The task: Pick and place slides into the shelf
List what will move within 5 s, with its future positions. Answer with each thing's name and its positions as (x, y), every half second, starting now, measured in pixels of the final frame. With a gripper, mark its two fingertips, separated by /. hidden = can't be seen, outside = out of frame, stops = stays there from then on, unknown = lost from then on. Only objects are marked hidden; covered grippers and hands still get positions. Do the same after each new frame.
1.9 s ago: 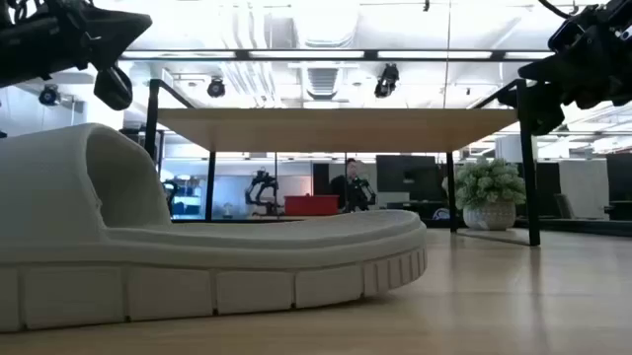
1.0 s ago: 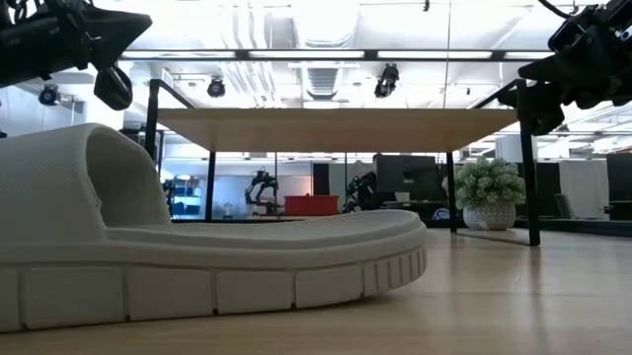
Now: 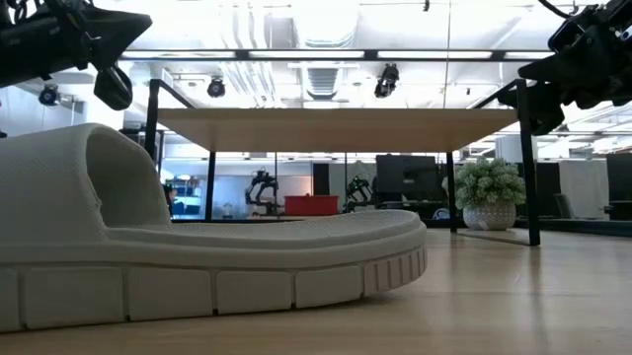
light grey slide sandal: hidden hidden hidden hidden hidden hidden hidden hidden (622, 224) (612, 209) (600, 161)
robot's right gripper: (518, 75)/(499, 98) (499, 42)/(490, 77) outside outside outside outside outside outside outside outside outside

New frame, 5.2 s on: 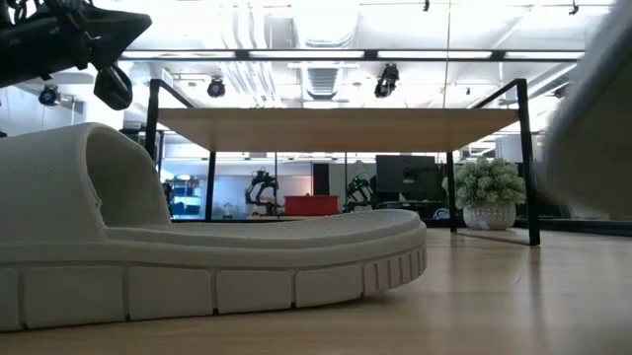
light grey slide sandal: (178, 245) (178, 245) (178, 245) (178, 245) (178, 245) (178, 245) (178, 245) (178, 245) (178, 245) (187, 219) (195, 193)
light grey slide sandal: (594, 133) (476, 103) (399, 163) (388, 192) (391, 205) (391, 205) (391, 205) (391, 205) (391, 205) (390, 214) (390, 223)
robot's right gripper: outside (433, 129)/(433, 129) (383, 180)/(384, 179) (386, 189)/(390, 181) (377, 151)/(386, 139) (298, 83)/(283, 66) outside/(176, 30) (81, 70)/(161, 136) (69, 103)/(156, 159) (28, 120)/(89, 170) (61, 160)/(75, 172)

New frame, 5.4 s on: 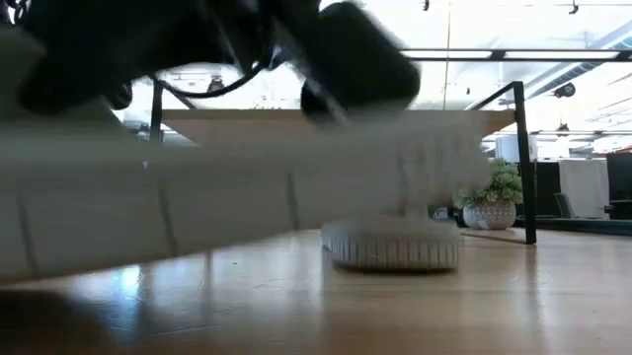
light grey slide sandal: (202, 173) (212, 106) (208, 144) (223, 183) (235, 207) (235, 207) (235, 207) (235, 207) (235, 207) (237, 207) (280, 199)
robot's left gripper: (152, 25)/(152, 25) (152, 25)/(152, 25) (152, 25)/(152, 25) (148, 16)/(148, 16) (145, 9)/(145, 9) outside (65, 2)/(65, 2) (14, 25)/(14, 25) (77, 131)/(80, 102) (101, 192)/(116, 149) (141, 167)/(142, 127)
robot's right gripper: (22, 93)/(23, 95) (151, 59)/(151, 60) (171, 98)/(171, 99) (182, 127)/(194, 147) (154, 109)/(189, 160) (165, 51)/(206, 100) outside/(306, 25) outside outside stops

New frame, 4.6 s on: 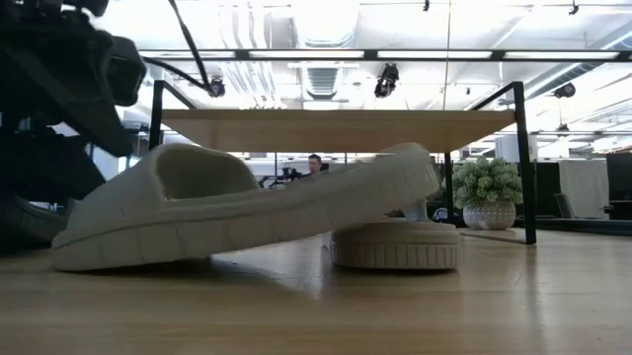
light grey slide sandal: (237, 207) (291, 197) (244, 211) (210, 222) (211, 226) (212, 231) (274, 237) stops
robot's left gripper: (111, 190)/(124, 142) (150, 152)/(149, 124) (77, 127)/(77, 127) (99, 148)/(95, 129) (24, 108)/outside outside (120, 229)/(120, 229) (168, 172)/(168, 172) (32, 173)/(32, 173) (3, 170)/(3, 170) (26, 70)/(26, 70)
robot's right gripper: outside outside outside outside outside outside outside outside outside outside (285, 183)/(285, 183)

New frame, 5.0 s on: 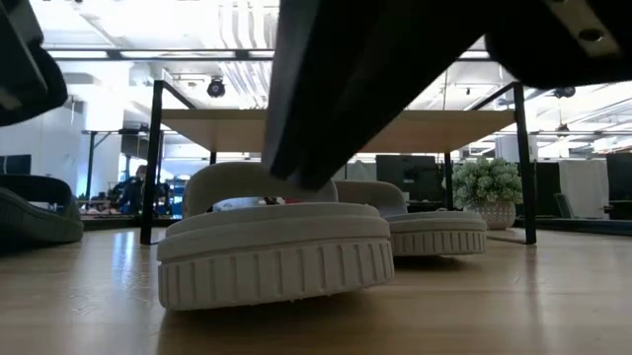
light grey slide sandal: (273, 240) (262, 240) (251, 234) (248, 228) (247, 223) (247, 221) (276, 215) (324, 213) (328, 223) stops
light grey slide sandal: (391, 223) (389, 223) (385, 223) (383, 223) (383, 223) (383, 223) (398, 222) (428, 220) (439, 220) stops
wooden shelf with black metal legs: (339, 149) (339, 149) (339, 149) (339, 149) (339, 149) (339, 149) (344, 150) (352, 151) stops
robot's left gripper: (26, 70)/(26, 70) outside outside outside outside (123, 238)/(123, 238) (197, 241)/(197, 241) (269, 202)/(269, 202) (129, 224)/(129, 224) outside outside
robot's right gripper: (285, 183)/(285, 183) (248, 226)/(248, 226) (232, 237)/(232, 237) (234, 230)/(234, 230) (300, 34)/(300, 34) outside outside outside outside (242, 40)/(242, 40) (231, 162)/(231, 162)

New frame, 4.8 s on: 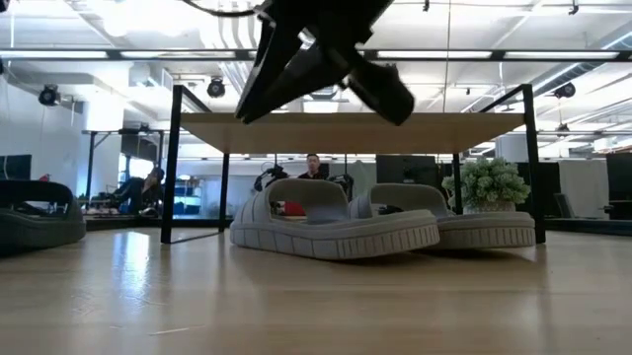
light grey slide sandal: (328, 223) (328, 223) (390, 221) (404, 222) (405, 222) (386, 220) (362, 217) (357, 217) stops
light grey slide sandal: (439, 220) (439, 220) (489, 219) (501, 219) (502, 219) (485, 219) (465, 220) (461, 220) (461, 221) (463, 222) (468, 224)
robot's right gripper: (239, 118)/(239, 118) (223, 205)/(223, 205) (317, 211)/(317, 211) (290, 118)/(290, 118) (550, 162)/(550, 162) (563, 220)/(563, 220) (472, 230)/(472, 230) (512, 173)/(512, 173) (482, 193)/(483, 193) (452, 241)/(455, 241) (528, 239)/(531, 239)

